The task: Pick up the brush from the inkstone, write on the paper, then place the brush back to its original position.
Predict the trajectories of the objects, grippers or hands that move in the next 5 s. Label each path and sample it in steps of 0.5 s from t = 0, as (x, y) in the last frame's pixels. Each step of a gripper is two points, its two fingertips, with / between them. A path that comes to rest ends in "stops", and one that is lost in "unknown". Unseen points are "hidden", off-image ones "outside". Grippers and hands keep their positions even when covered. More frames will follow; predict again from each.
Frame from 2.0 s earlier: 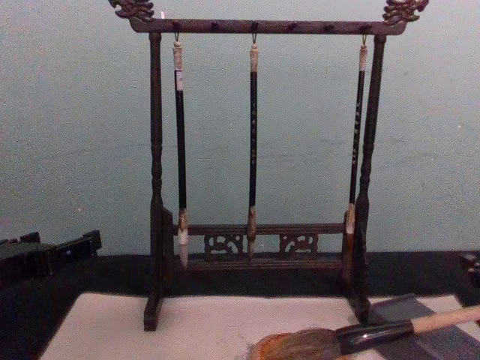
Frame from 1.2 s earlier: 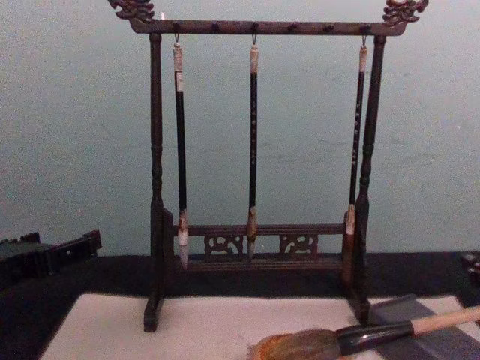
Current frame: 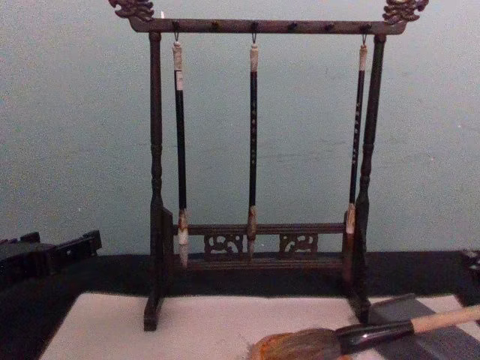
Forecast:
right gripper: (472, 275)/(461, 259) outside outside outside outside outside outside (474, 322)/(471, 306) (461, 327)/(457, 301) stops

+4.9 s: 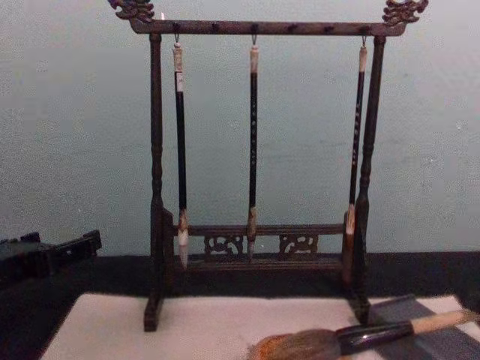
large calligraphy brush: (401, 329) (400, 327) (400, 325) (398, 320) (390, 311) (379, 291) (367, 274) (359, 275) (342, 288) (324, 321) (342, 348)
right gripper: (461, 327)/(457, 301) (461, 325)/(458, 301) (464, 324)/(458, 300) (470, 316)/(459, 295) (463, 284)/(458, 276) (446, 249)/(448, 245) (428, 224)/(437, 219) (412, 221)/(422, 211) (392, 231)/(402, 214) (366, 272)/(375, 251) (380, 312)/(388, 289)

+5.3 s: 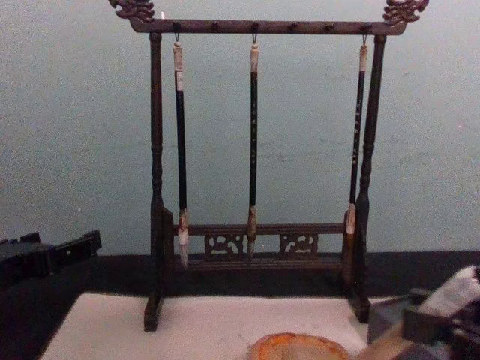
large calligraphy brush: (367, 356) (451, 355) (409, 352) (367, 349) (388, 353) (445, 358) (460, 353) (400, 335) (358, 357) (407, 357) (455, 358)
right gripper: (406, 326)/(413, 303) outside outside (408, 303)/(416, 280) (423, 326)/(431, 305) (444, 357)/(451, 338) outside outside (388, 330)/(397, 307) outside outside

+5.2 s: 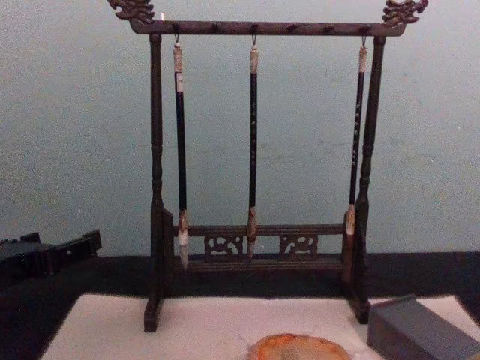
large calligraphy brush: (475, 358) (435, 349) (413, 356) (397, 355) (439, 355) (432, 333) (411, 294) (399, 266) (400, 277) (402, 287) (404, 295)
right gripper: outside outside (455, 330)/(461, 309) (444, 324)/(449, 305) outside outside outside (475, 213)/(478, 209) (470, 228)/(474, 224) (468, 240)/(472, 235) (467, 251)/(472, 247)

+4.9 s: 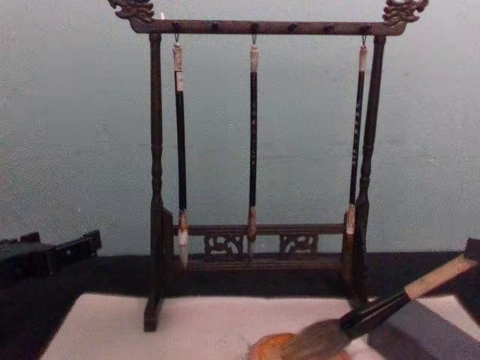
large calligraphy brush: (403, 294) (407, 299) (411, 297) (408, 295) (398, 292) (387, 289) (387, 290) (392, 292) (394, 296) (398, 315) (401, 337)
round orange inkstone: (299, 358) (301, 358) (312, 352) (316, 346) (311, 340) (304, 337) stops
dark grey box: (427, 343) (427, 343) (432, 340) (437, 337) stops
off-white felt mat: (266, 341) (266, 341) (272, 339) (276, 337) stops
right gripper: (466, 249)/(470, 245) (473, 259)/(476, 255) (478, 266)/(478, 261) (476, 269)/(478, 264) (465, 269)/(469, 263) (454, 266)/(459, 260) (449, 266)/(454, 261) (445, 269)/(451, 265) (462, 288)/(451, 263) outside outside

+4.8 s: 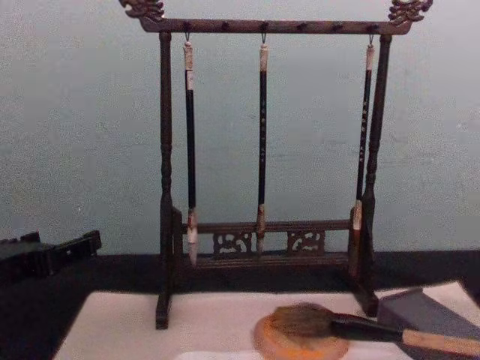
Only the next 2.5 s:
right gripper: outside outside outside outside (417, 327)/(444, 270) (397, 345)/(421, 291)

